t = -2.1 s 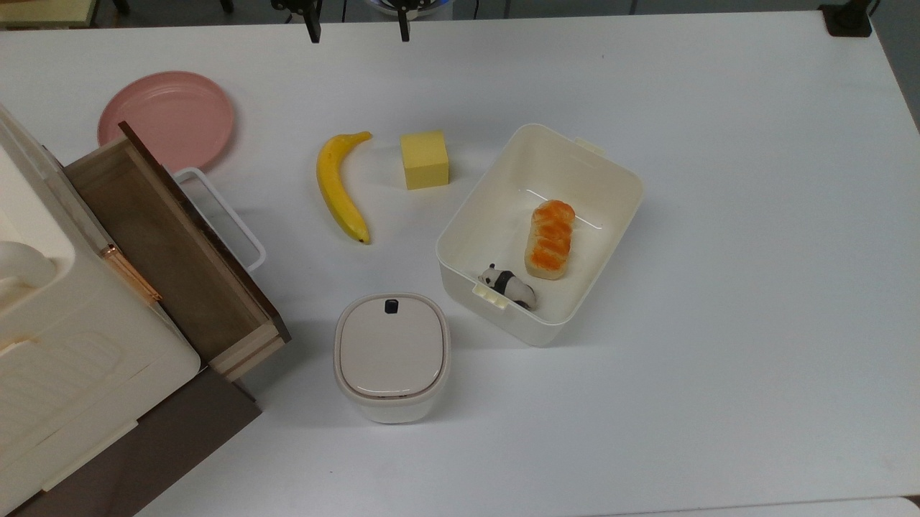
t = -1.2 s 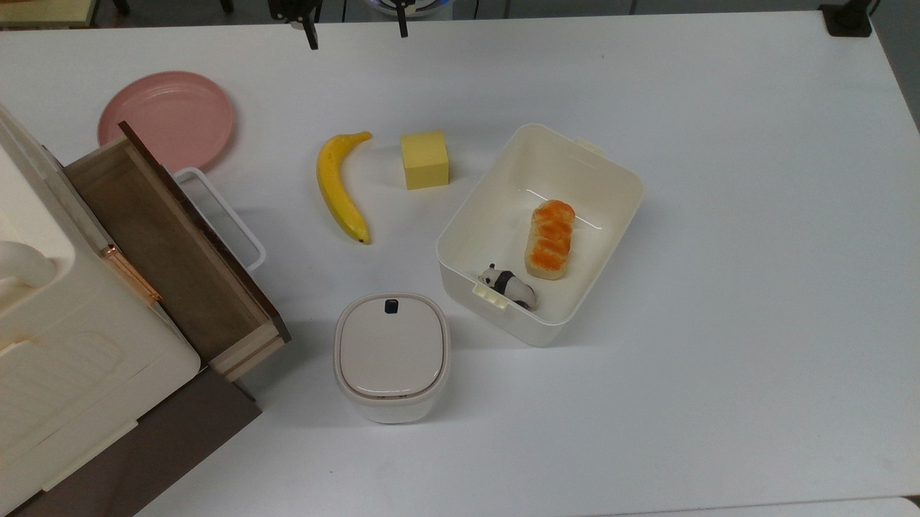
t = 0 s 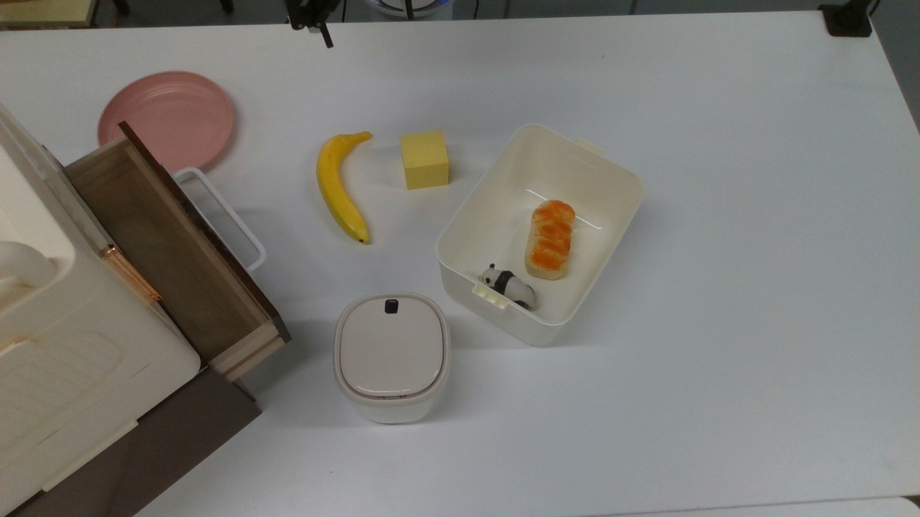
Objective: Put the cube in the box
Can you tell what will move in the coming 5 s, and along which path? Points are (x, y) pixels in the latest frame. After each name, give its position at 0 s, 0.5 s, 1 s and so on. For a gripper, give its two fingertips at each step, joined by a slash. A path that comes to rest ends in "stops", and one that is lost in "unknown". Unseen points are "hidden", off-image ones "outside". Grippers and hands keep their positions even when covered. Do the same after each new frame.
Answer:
gripper: (333, 42)/(405, 18) (296, 20)/outside (295, 25)/outside (341, 86)/(408, 70) (377, 129)/(440, 121) (391, 136)/(452, 128) (404, 147)/(463, 138) (406, 162)/(463, 152) stops

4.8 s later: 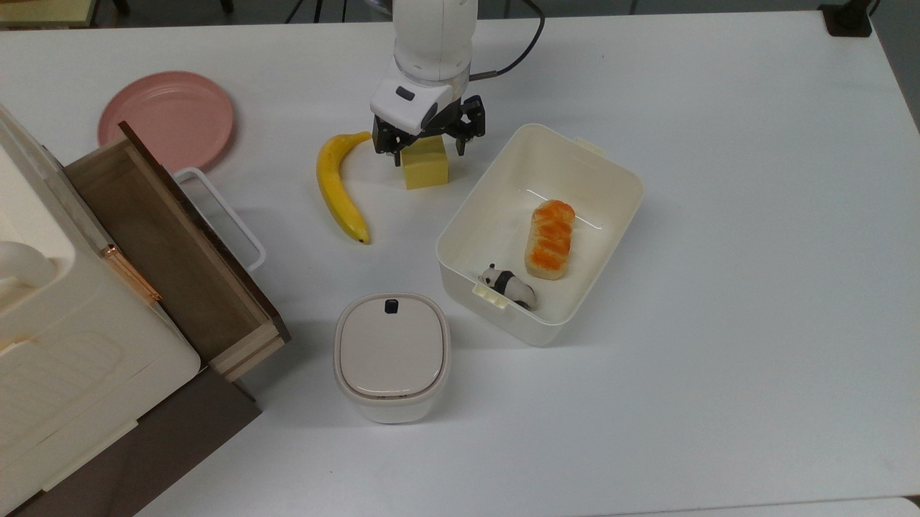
yellow cube: (424, 159) (424, 159) (426, 160) (424, 158) (444, 142) (501, 152) (510, 212) (505, 237) stops
gripper: (400, 163)/(458, 153) (400, 164)/(458, 154) (406, 168)/(447, 161) (408, 171)/(443, 166) (407, 139)/(449, 139) (481, 145)/(524, 141) (492, 167)/(564, 158) (458, 147)/(531, 145) (357, 74)/(433, 85) (303, 55)/(378, 69) (311, 54)/(386, 63)

